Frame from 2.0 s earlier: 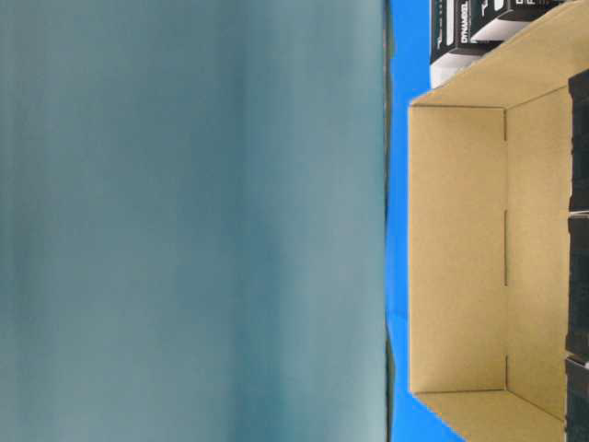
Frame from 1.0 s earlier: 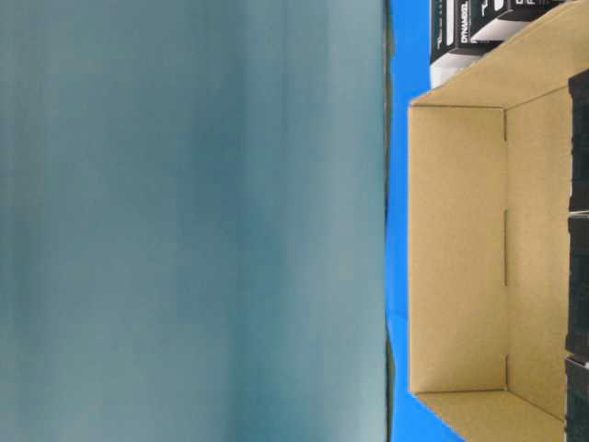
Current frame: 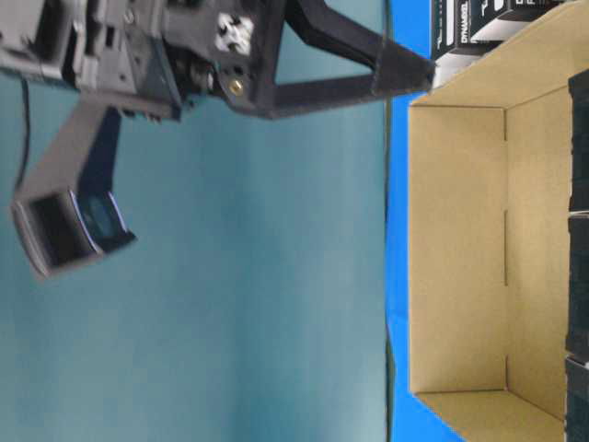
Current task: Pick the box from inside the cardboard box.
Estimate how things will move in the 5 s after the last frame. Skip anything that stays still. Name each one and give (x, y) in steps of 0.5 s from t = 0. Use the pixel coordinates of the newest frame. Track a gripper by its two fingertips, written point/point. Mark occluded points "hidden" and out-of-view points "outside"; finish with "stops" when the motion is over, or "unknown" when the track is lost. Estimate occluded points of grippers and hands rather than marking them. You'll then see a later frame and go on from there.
black and white Dynamixel box: (582, 143) (582, 143) (582, 143) (582, 143) (582, 143) (578, 146) (573, 150) (567, 152) (561, 152) stops
black and white Dynamixel box: (581, 286) (581, 286) (581, 286) (581, 286) (581, 286) (577, 287) (572, 287) (569, 286) stops
robot's right gripper: (417, 88)/(415, 89) (468, 130)/(453, 142) (517, 147)/(474, 176) (587, 171)/(534, 184) outside/(556, 171) outside/(570, 164) outside/(541, 173) (556, 172)/(515, 181) (516, 172)/(482, 190) (543, 149)/(490, 191) outside/(533, 194)

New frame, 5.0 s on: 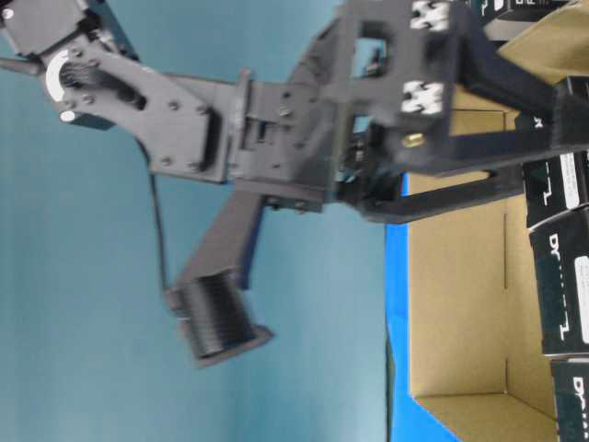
black and white Dynamixel box: (561, 152) (561, 152) (469, 140) (376, 129) (283, 117) hidden hidden hidden (542, 1) stops
robot's right gripper: outside/(529, 195) outside/(563, 200) outside/(570, 200) (574, 151)/(523, 187) (286, 124)/(287, 153) outside outside outside outside outside outside

